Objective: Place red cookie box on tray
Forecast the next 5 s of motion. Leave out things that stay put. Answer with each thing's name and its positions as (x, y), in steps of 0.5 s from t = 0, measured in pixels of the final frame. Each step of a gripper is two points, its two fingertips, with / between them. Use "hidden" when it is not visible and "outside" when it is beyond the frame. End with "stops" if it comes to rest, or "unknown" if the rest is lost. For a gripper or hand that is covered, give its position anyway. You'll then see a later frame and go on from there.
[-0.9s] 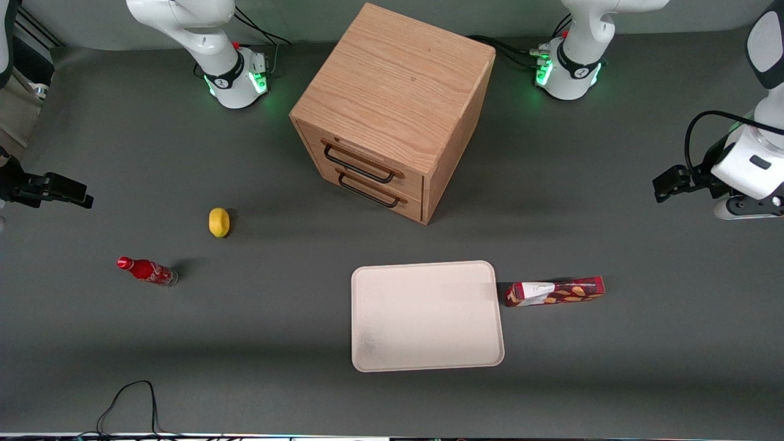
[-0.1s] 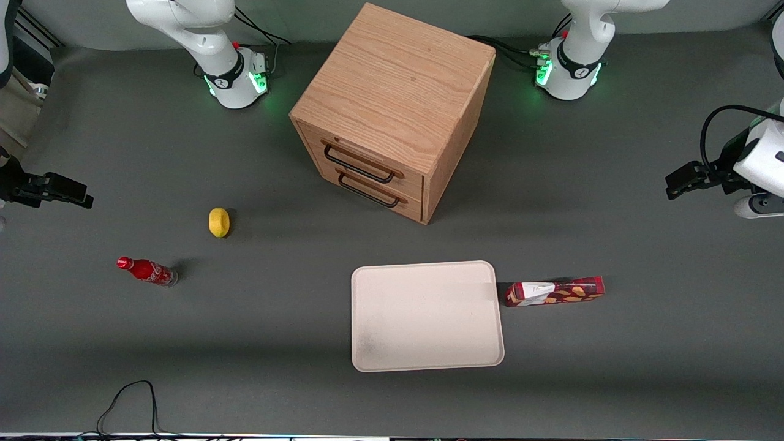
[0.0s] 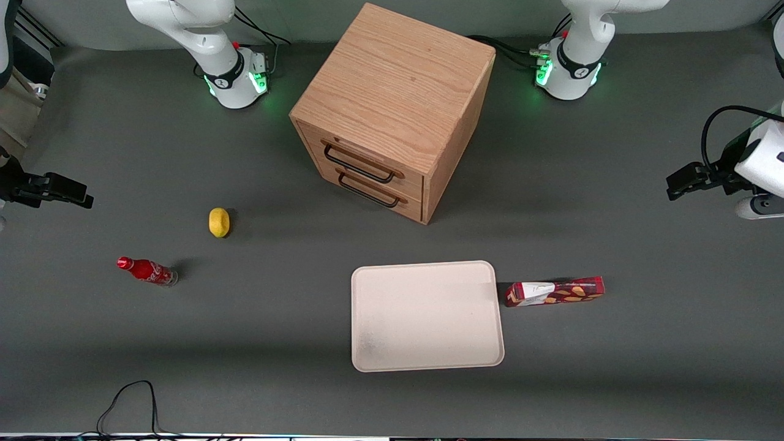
gripper: (671, 196)/(722, 190) (666, 197)/(718, 193) (662, 196)/(714, 192) (647, 190)/(700, 196) (634, 187)/(673, 226) (604, 191)/(633, 234) (573, 227)/(596, 264) (554, 237)/(572, 270) (552, 255)/(568, 289) (546, 269)/(561, 302) (552, 281)/(562, 301)

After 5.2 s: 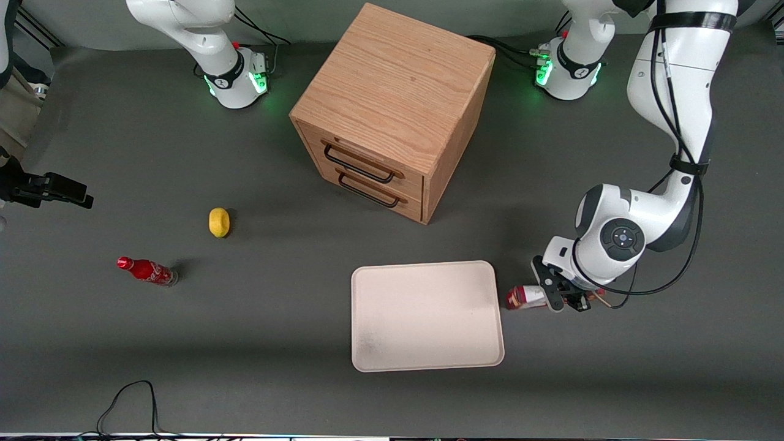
red cookie box: (556, 294) (569, 295) (582, 294) (606, 264) (605, 261) (579, 270) (533, 288) (497, 306) (491, 314) stops
gripper: (559, 288)/(563, 296) (561, 292)/(561, 294) (593, 285)/(594, 287) (631, 246)/(632, 248) (618, 249)/(619, 251) (582, 257)/(584, 258) (523, 278)/(525, 278) (494, 302)/(495, 302) (485, 307)/(487, 307) (477, 309)/(492, 309) (469, 310)/(504, 309)

